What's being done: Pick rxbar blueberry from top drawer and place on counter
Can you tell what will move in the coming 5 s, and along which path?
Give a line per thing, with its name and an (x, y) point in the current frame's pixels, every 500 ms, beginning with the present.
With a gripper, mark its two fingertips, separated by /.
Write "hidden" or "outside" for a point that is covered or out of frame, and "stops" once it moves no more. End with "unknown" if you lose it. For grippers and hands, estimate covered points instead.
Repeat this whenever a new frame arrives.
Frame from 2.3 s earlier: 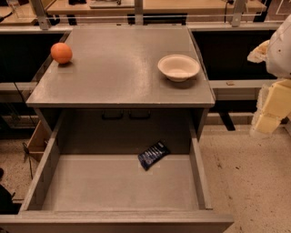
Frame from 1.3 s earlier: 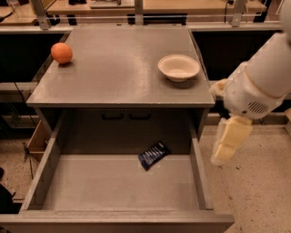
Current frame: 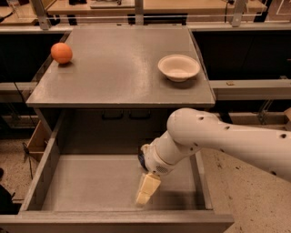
blue snack bar: (154, 155) (154, 155) (154, 155) (154, 155) (154, 155) (154, 155) (154, 155) (151, 160) (150, 161) (151, 165) (157, 162)
robot gripper with yellow fingers: (139, 204)/(142, 148) (138, 193)/(143, 147) (141, 190)/(146, 145) (146, 190)/(153, 142) (155, 186)/(164, 137) (154, 182)/(163, 135) (151, 177)/(160, 136) (149, 173)/(155, 144) (148, 167)/(153, 148) (149, 171)/(153, 154) (156, 168)/(160, 152)

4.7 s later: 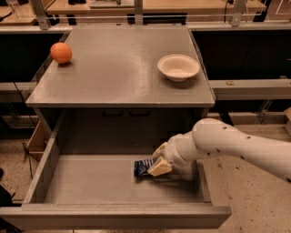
blue snack bar: (151, 167) (160, 160) (163, 142) (162, 116) (162, 91) (144, 79) (125, 73) (117, 76) (111, 79) stops
robot gripper with yellow fingers: (149, 172)/(153, 156) (159, 166)/(163, 150) (162, 147)/(166, 131) (162, 122)/(166, 105) (162, 96)/(166, 80) (143, 84)/(147, 68) (123, 77)/(128, 64) (116, 80)/(120, 67) (110, 83)/(115, 69) (109, 83)/(118, 63) (108, 86)/(127, 50)

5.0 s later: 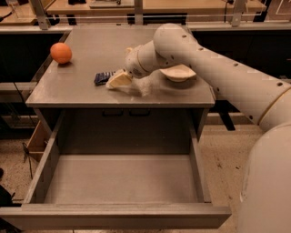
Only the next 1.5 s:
robot gripper with yellow fingers: (108, 86)/(127, 50) (119, 95)/(137, 53) (130, 104)/(147, 56) (137, 110)/(153, 57)

